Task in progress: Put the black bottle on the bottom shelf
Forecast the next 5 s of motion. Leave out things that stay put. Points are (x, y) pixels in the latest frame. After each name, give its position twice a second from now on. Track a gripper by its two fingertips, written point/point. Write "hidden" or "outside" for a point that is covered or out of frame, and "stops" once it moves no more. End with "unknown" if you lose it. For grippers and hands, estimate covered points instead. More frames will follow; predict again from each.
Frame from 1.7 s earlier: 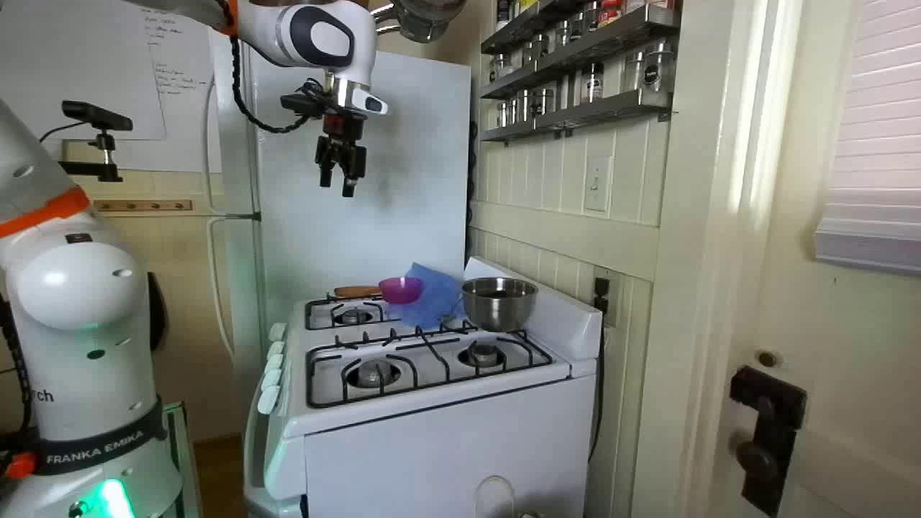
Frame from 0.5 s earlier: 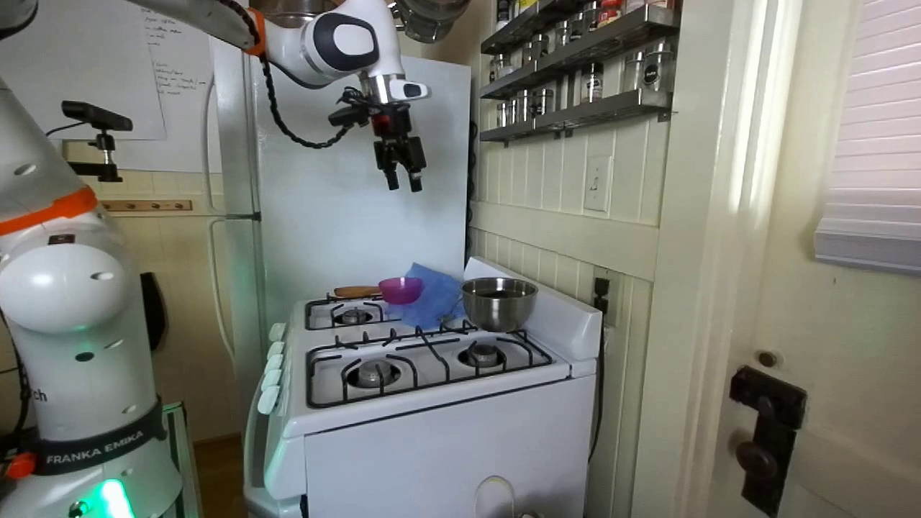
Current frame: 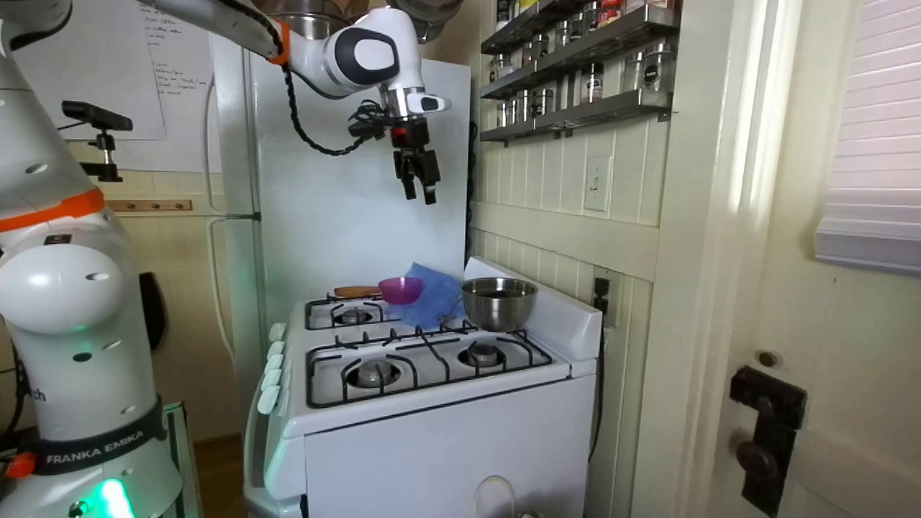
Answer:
black bottle: (498, 298) (498, 298) (498, 298) (498, 298) (498, 298) (498, 298) (498, 298) (498, 298) (499, 281) (501, 262) (503, 245)
gripper: (431, 204)/(413, 200) (455, 202)/(438, 198) (482, 239)/(467, 231) (493, 269)/(478, 259) (496, 276)/(481, 266) (500, 296)/(485, 285) (503, 306)/(488, 296) (502, 305)/(495, 300) (507, 278)/(499, 276) (512, 253)/(504, 252) (520, 241)/(513, 239)

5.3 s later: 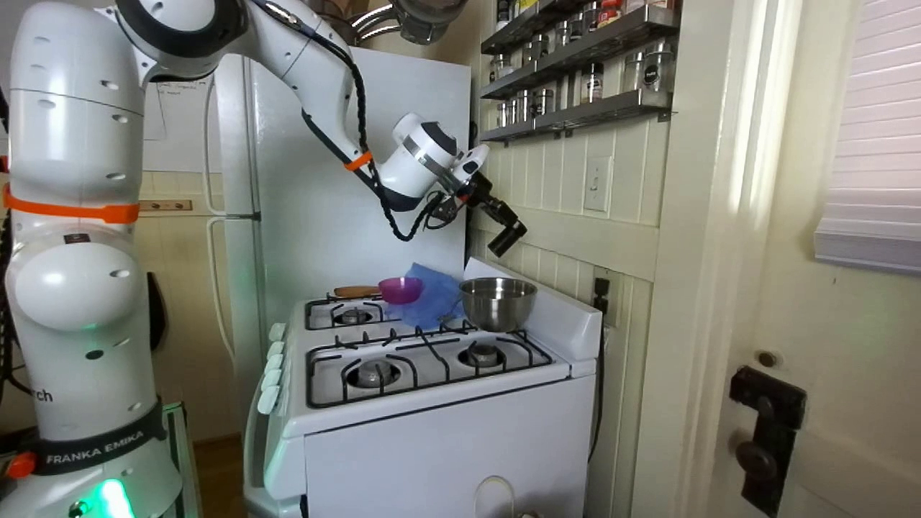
black bottle: (507, 239) (514, 212) (522, 219) (521, 238) (517, 244) (517, 240) (514, 229) (506, 222) (488, 192) (474, 158) (465, 134)
gripper: (523, 232)/(517, 231) (528, 201)/(523, 199) (534, 208)/(530, 206) (531, 234)/(527, 231) (529, 236)/(524, 233) (531, 220)/(528, 218) (516, 209)/(516, 207) (507, 208)/(507, 206) (488, 179)/(486, 177) (475, 144)/(472, 144) (466, 123)/(462, 123)

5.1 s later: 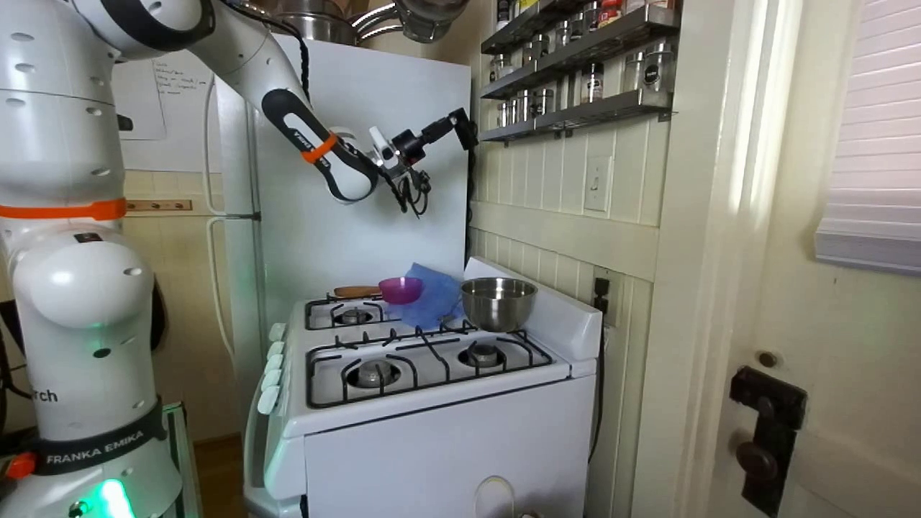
black bottle: (463, 129) (453, 79) (465, 59) (470, 54) (487, 60) (498, 58) (508, 55) (513, 51) (515, 59) (525, 61) (532, 68)
gripper: (462, 112)/(459, 112) (445, 59)/(444, 58) (459, 39)/(458, 40) (468, 32)/(466, 36) (487, 39)/(484, 44) (503, 38)/(497, 42) (513, 35)/(507, 39) (512, 30)/(506, 36) (515, 38)/(509, 43) (524, 40)/(518, 46) (539, 40)/(533, 46)

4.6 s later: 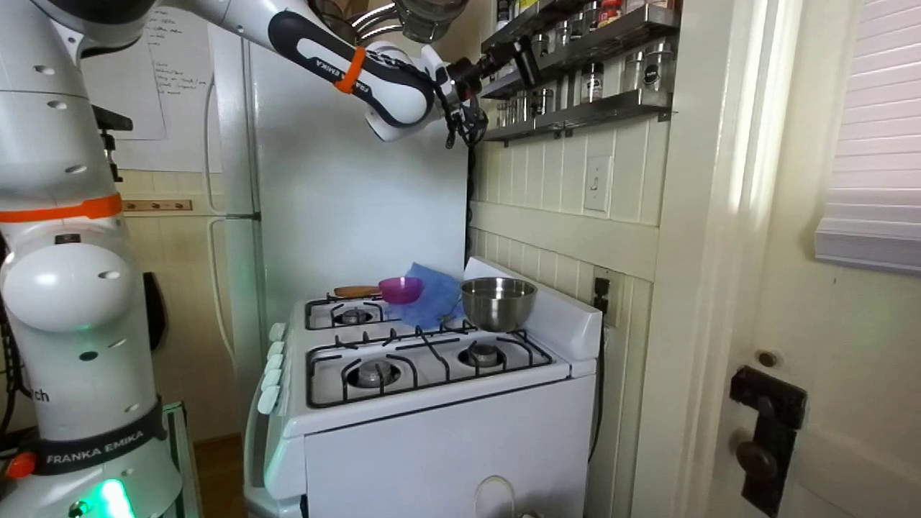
black bottle: (527, 62) (534, 70) (539, 78) (534, 92) (534, 90) (539, 89) (543, 88) (547, 87) (548, 89) stops
gripper: (527, 40)/(521, 46) (540, 44)/(534, 50) (542, 60)/(535, 64) (537, 75)/(531, 79) (538, 66)/(532, 70) (545, 60)/(539, 63) (551, 64)/(544, 68) (551, 65)/(544, 68) (550, 72)/(543, 76) (554, 69)/(547, 73) (558, 69)/(551, 73)

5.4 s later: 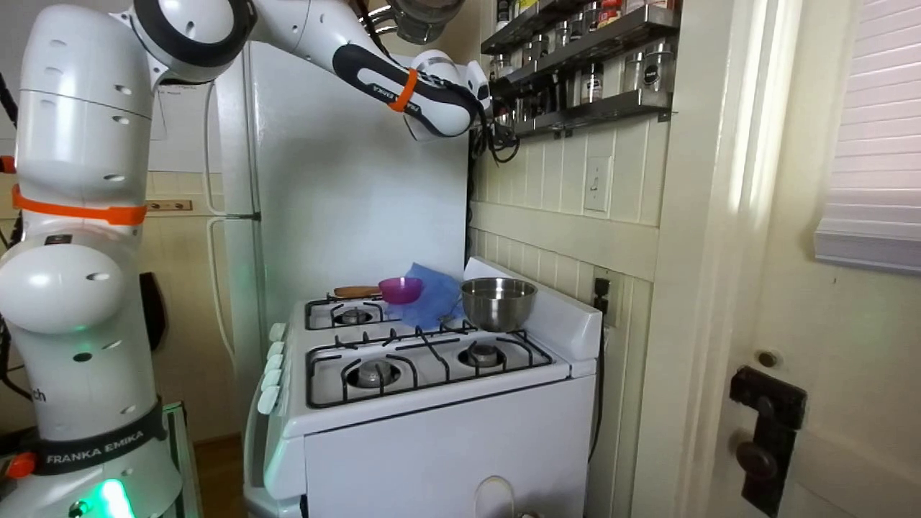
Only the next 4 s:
gripper: (564, 73)/(557, 76) (569, 79)/(562, 82) (571, 78)/(559, 84) (570, 80)/(557, 88) (564, 83)/(552, 93) (547, 81)/(538, 92) (509, 71)/(509, 84) (459, 66)/(470, 85) (413, 46)/(427, 54)

